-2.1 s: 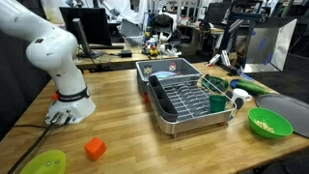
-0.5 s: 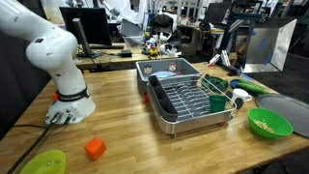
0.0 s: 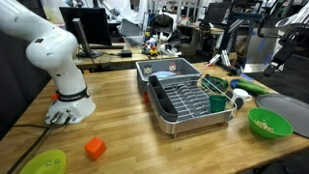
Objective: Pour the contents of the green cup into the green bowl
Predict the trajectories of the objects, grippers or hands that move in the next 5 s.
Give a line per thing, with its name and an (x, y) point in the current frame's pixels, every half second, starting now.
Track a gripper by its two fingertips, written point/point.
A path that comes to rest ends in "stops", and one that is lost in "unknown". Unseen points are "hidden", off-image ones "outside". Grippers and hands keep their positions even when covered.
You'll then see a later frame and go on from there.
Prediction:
gripper: (266, 76)/(267, 74) (265, 75)/(266, 73) (261, 82)/(263, 79) (246, 92)/(246, 86) (236, 95)/(237, 90) (232, 95)/(234, 96) (227, 94)/(227, 98) (225, 96)/(226, 100) (226, 96)/(226, 101) (226, 94)/(226, 99) (227, 95)/(227, 101)

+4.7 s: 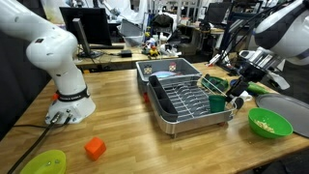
dark green cup: (217, 104) (217, 104) (217, 104) (217, 104) (217, 104) (217, 104) (217, 104) (217, 102) (218, 97) (219, 91) (228, 90)
gripper: (228, 95)/(227, 101) (227, 95)/(227, 102) (227, 96)/(225, 102) (222, 96)/(218, 102) (217, 97)/(211, 102) (216, 99)/(210, 104) (216, 99)/(211, 103) (216, 99)/(211, 103) (213, 94)/(209, 99) (216, 86)/(212, 92) (220, 79)/(218, 85)

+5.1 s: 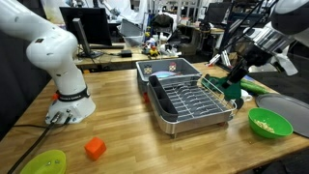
dark green cup: (232, 90) (264, 96) (276, 105) (287, 114) (290, 117) (287, 115) (286, 114) (286, 113) (288, 115) (290, 114) (292, 114)
gripper: (226, 80)/(224, 87) (258, 87)/(255, 94) (274, 101)/(269, 106) (286, 113)/(279, 117) (281, 109)/(273, 112) (280, 110)/(272, 113) (282, 113)/(274, 114) (281, 114)/(273, 114) (282, 117)/(274, 116) (285, 118)/(276, 115) (287, 118)/(278, 115)

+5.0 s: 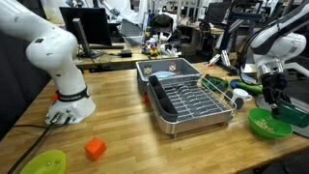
dark green cup: (292, 114) (294, 112) (298, 111) (301, 110) (301, 109) (302, 108) (301, 107) (298, 106) (292, 106) (286, 108) (285, 107)
gripper: (287, 118)/(278, 115) (289, 118)/(280, 114) (296, 118)/(285, 114) (299, 118)/(287, 113) (301, 116)/(289, 112) (303, 117)/(291, 112) (301, 115)/(288, 110) (297, 113)/(285, 108) (288, 113)/(276, 109) (283, 113)/(272, 109) (280, 110)/(271, 106)

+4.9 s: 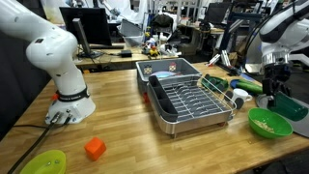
dark green cup: (289, 107) (263, 108) (248, 117) (246, 124) (245, 130) (242, 134) (235, 133) (239, 133) (246, 132) (249, 134) hidden
gripper: (283, 111)/(273, 107) (259, 109)/(251, 106) (246, 115)/(237, 114) (244, 115)/(232, 116) (245, 121)/(231, 122) (245, 126)/(230, 127) (237, 126)/(222, 125) (238, 126)/(223, 124) (252, 128)/(235, 125) (257, 129)/(239, 127) (257, 129)/(239, 127)

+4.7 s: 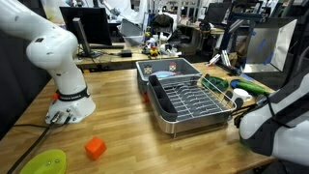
gripper: (256, 128)/(239, 126) (256, 129)/(238, 127) (248, 120)/(231, 118) (247, 119)/(230, 119) (253, 123)/(236, 123) (254, 123)/(237, 123) (251, 122)/(235, 122) (248, 121)/(232, 121) (249, 121)/(233, 120) (251, 121)/(234, 120) (255, 121)/(238, 121)

